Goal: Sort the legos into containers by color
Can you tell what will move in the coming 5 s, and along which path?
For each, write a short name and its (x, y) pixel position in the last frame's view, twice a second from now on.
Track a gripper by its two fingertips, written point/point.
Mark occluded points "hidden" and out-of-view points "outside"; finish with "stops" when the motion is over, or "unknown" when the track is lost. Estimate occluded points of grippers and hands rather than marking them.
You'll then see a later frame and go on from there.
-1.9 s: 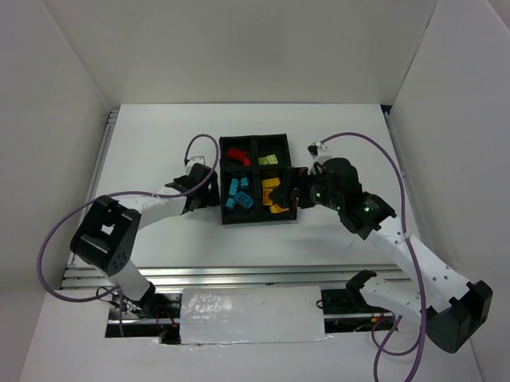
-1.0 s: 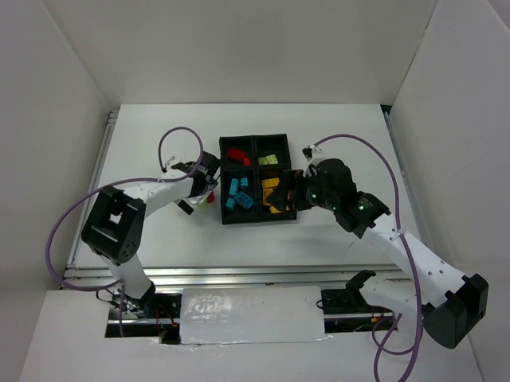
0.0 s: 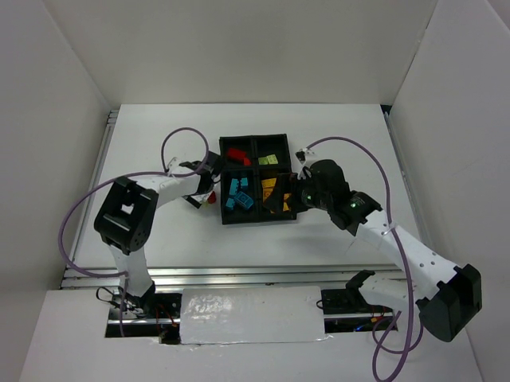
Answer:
rounded red lego: (210, 197) (202, 198) (209, 196) (214, 196) (220, 196) (252, 186) (247, 196) (243, 203) (244, 200) (258, 153) (246, 131)
light green lego: (205, 202) (196, 205) (202, 205) (208, 205) (214, 206) (241, 195) (236, 205) (233, 212) (231, 215) (221, 206) (184, 203)
robot's left gripper: (196, 202)/(206, 189) (187, 205)/(198, 187) (197, 200)/(208, 184) (204, 203)/(215, 189) (207, 201)/(222, 186) (220, 193)/(232, 203) (234, 202)/(234, 222) (237, 207)/(236, 217) (237, 212)/(236, 223) (230, 209)/(233, 217) (162, 201)/(175, 199)
robot's right gripper: (264, 202)/(286, 199) (246, 216)/(265, 213) (214, 205)/(230, 203) (207, 200)/(222, 199) (214, 201)/(222, 200) (248, 191)/(252, 187) (243, 204)/(246, 198) (235, 212)/(237, 206) (244, 207)/(246, 200) (264, 172)/(270, 169) (241, 146)/(251, 146)

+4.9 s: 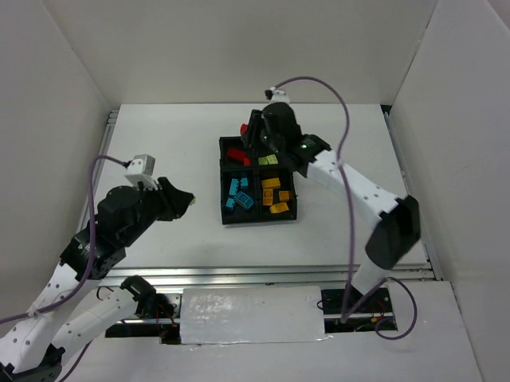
rounded red lego: (246, 131) hidden hidden hidden hidden (237, 159) stops
light green lego: (190, 201) (164, 210) (163, 210) (163, 210) (165, 210) (167, 212) (206, 210) (222, 206) hidden hidden (241, 154)
robot's left gripper: (181, 194)/(193, 193) (152, 205)/(165, 202) (151, 206)/(164, 203) (151, 206)/(164, 203) (153, 207)/(166, 204) (156, 207)/(169, 204) (201, 204)/(210, 202) (220, 202)/(225, 196) (226, 205)/(230, 197) (226, 204)/(230, 196) (207, 190)/(219, 176)
robot's right gripper: (243, 136)/(254, 136) (232, 140)/(242, 140) (232, 146)/(242, 146) (232, 146)/(242, 146) (232, 144)/(243, 143) (224, 143)/(249, 142) (241, 213)/(250, 190) (229, 222)/(240, 196) (219, 208)/(226, 193) (216, 207)/(219, 199) (222, 195)/(226, 189)

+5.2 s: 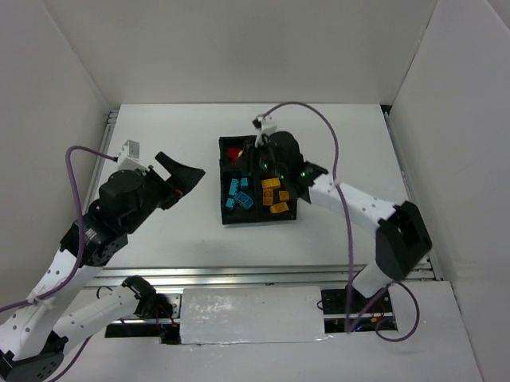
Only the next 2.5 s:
light green lego: (241, 154) hidden (264, 151) stops
robot's left gripper: (184, 185)/(203, 170) (143, 206)/(173, 198) (135, 208)/(166, 198) (109, 194)/(141, 177) (95, 215)/(126, 198) (102, 217)/(133, 202)
robot's right gripper: (237, 160)/(244, 157) (259, 136)/(278, 137) (272, 139)/(299, 142) (346, 175)/(375, 179) (379, 200)/(410, 206) (374, 200)/(405, 206)

